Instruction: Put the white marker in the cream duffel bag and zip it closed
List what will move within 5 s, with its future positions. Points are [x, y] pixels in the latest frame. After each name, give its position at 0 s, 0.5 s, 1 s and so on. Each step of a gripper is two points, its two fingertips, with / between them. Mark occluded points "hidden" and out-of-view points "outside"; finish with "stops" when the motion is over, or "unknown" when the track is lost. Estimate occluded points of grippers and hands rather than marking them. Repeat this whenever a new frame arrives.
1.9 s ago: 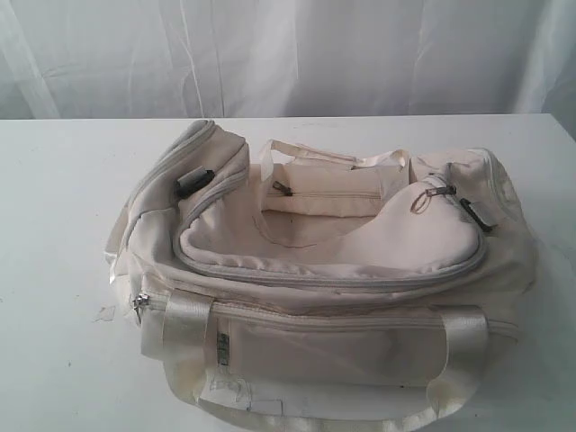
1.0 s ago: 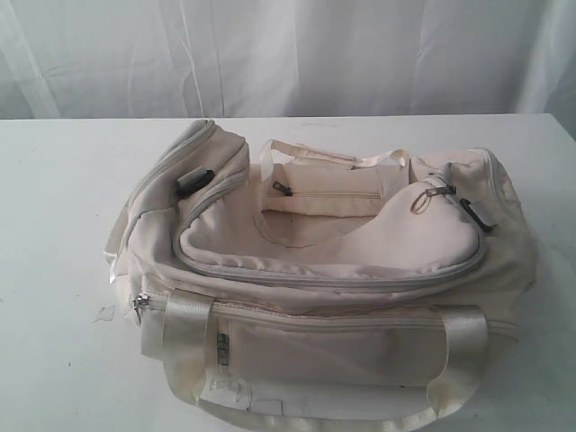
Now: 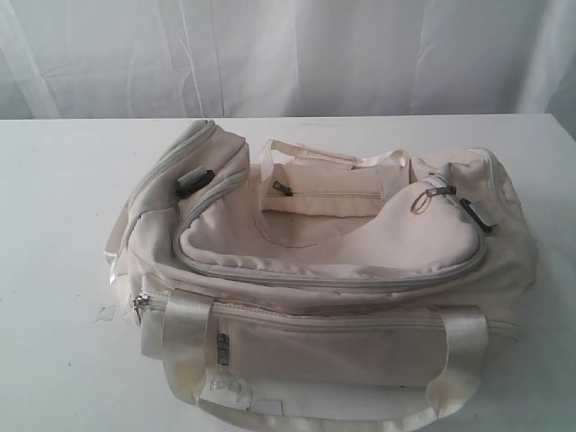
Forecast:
robot's left gripper: outside outside [65, 218]/[67, 219] [253, 174]/[256, 176] [364, 73]/[415, 98] [374, 95]/[420, 121] [369, 93]/[412, 119] [350, 102]/[391, 128] [368, 106]/[401, 127] [392, 130]/[404, 138] [407, 116]/[419, 126]
robot's right gripper: outside [563, 207]/[572, 207] [506, 163]/[542, 166] [494, 178]/[528, 180] [485, 195]/[531, 199] [469, 169]/[513, 174] [460, 191]/[496, 195] [455, 185]/[489, 189] [454, 184]/[488, 188] [451, 180]/[485, 185] [469, 178]/[475, 179]

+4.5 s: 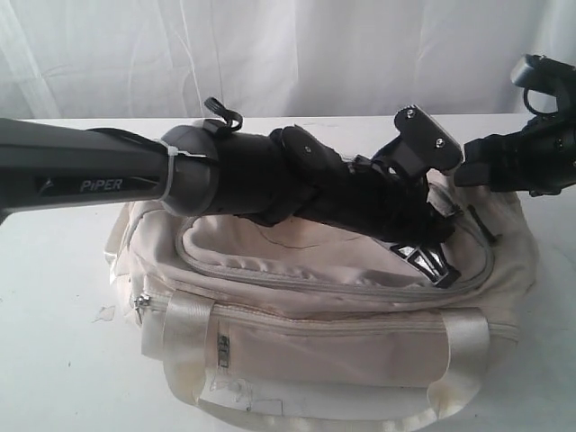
robot's left gripper: [392, 130]/[404, 138] [407, 116]/[419, 126] [401, 146]/[412, 156] [393, 138]/[405, 149] [390, 131]/[401, 142] [390, 128]/[402, 139] [391, 123]/[402, 133] [415, 115]/[428, 127] [392, 160]/[402, 175] [311, 203]/[320, 220] [265, 211]/[274, 228]
robot's right gripper: [451, 180]/[485, 185] [469, 178]/[475, 179] [477, 174]/[478, 174] [482, 148]/[483, 148] [459, 169]/[501, 174] [429, 179]/[471, 181] [425, 205]/[451, 206] [440, 200]/[441, 200] [444, 179]/[445, 179] [460, 164]/[462, 164] [451, 167]/[464, 168]

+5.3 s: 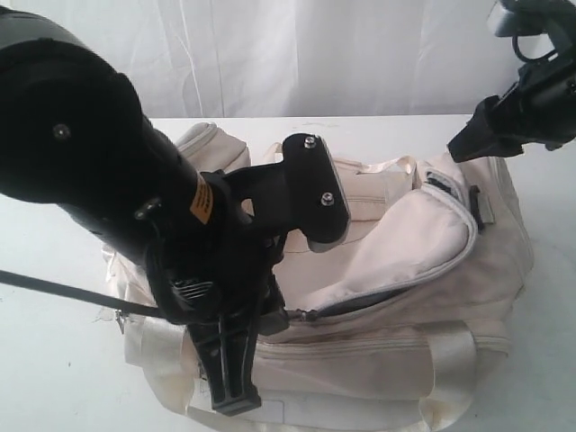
cream duffel bag: [318, 280] [318, 280] [318, 279] [318, 279] [320, 278] [322, 277] [325, 275] [329, 274] stops
robot's left gripper: [270, 202]/[280, 220] [273, 197]/[282, 215] [272, 196]/[281, 213] [274, 192]/[283, 209] [273, 191]/[282, 209] [160, 167]/[170, 183] [103, 135]/[115, 149] [113, 88]/[126, 102] [131, 82]/[144, 95] stops
robot's right gripper: [447, 154]/[479, 144] [441, 221]/[455, 179] [417, 308]/[417, 248] [406, 326]/[406, 267] [392, 295]/[392, 291] [403, 290]/[404, 286] [419, 292]/[419, 289] [430, 296]/[430, 292] [429, 302]/[429, 299] [364, 274]/[384, 230] [304, 254]/[326, 209]

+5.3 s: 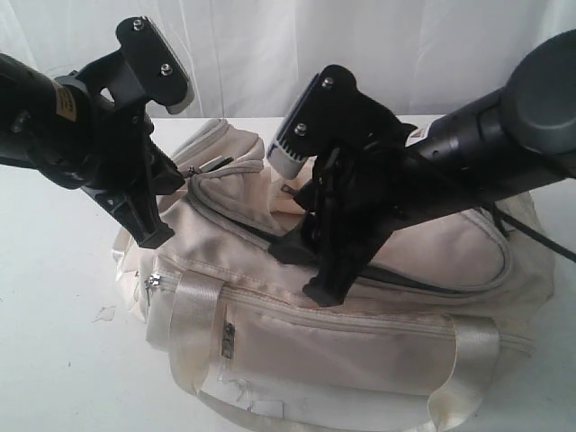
robot's left gripper: [136, 83]/[148, 96] [136, 82]/[149, 94] [140, 68]/[153, 80] [163, 57]/[176, 69] [160, 57]/[173, 70] [100, 71]/[131, 96] [80, 71]/[121, 102] [103, 85]/[135, 111] stops
robot's right gripper: [272, 258]/[295, 208] [244, 267]/[267, 219] [252, 253]/[253, 251] [252, 253]/[253, 252] [252, 253]/[253, 251] [254, 265]/[255, 263] [252, 256]/[264, 234] [264, 251]/[267, 246] [272, 260]/[275, 254] [269, 260]/[275, 247] [272, 255]/[276, 247]

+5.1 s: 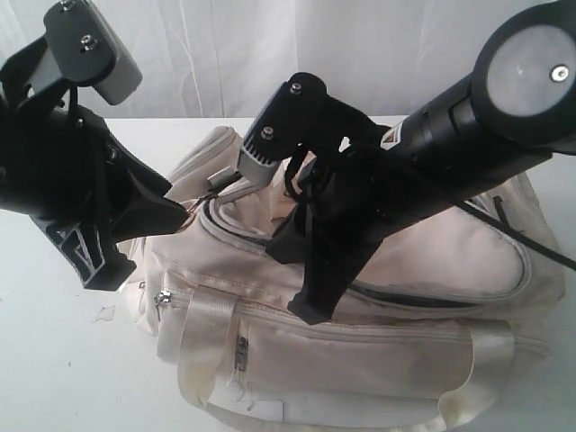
robot's left gripper: [106, 87]/[137, 113] [106, 88]/[137, 113] [120, 87]/[148, 115] [191, 100]/[214, 161] [218, 123]/[234, 181] [227, 183]/[229, 189] [227, 186]/[229, 192] stops
robot's right gripper: [273, 256]/[276, 248] [274, 235]/[277, 228] [292, 209]/[294, 204] [319, 177]/[321, 173] [319, 177]/[322, 173] [342, 132]/[345, 127] [353, 98]/[356, 94] [349, 147]/[374, 112] [346, 203]/[371, 171] [345, 219]/[360, 200] [351, 152]/[352, 151]

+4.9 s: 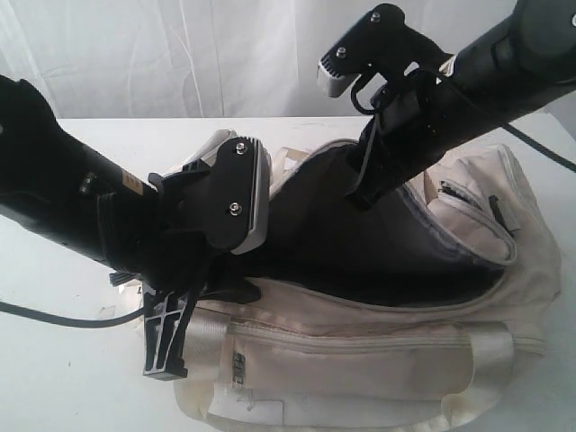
cream duffel bag: [337, 279] [339, 268] [340, 262] [340, 264] [339, 269] [339, 269] [339, 269] [339, 269] [339, 269] [338, 269] [333, 268]
robot's left gripper: [227, 190]/[228, 196] [227, 190]/[228, 196] [227, 191]/[228, 197] [226, 194]/[228, 200] [226, 198]/[227, 204] [226, 199]/[227, 205] stops
robot's right gripper: [351, 163]/[352, 162] [369, 98]/[370, 97] [387, 66]/[388, 65] [378, 86]/[379, 85] [364, 91]/[390, 68] [466, 42]/[503, 18] outside [556, 215]/outside [537, 216]/[571, 224] [509, 224]/[540, 231] [493, 222]/[521, 227]

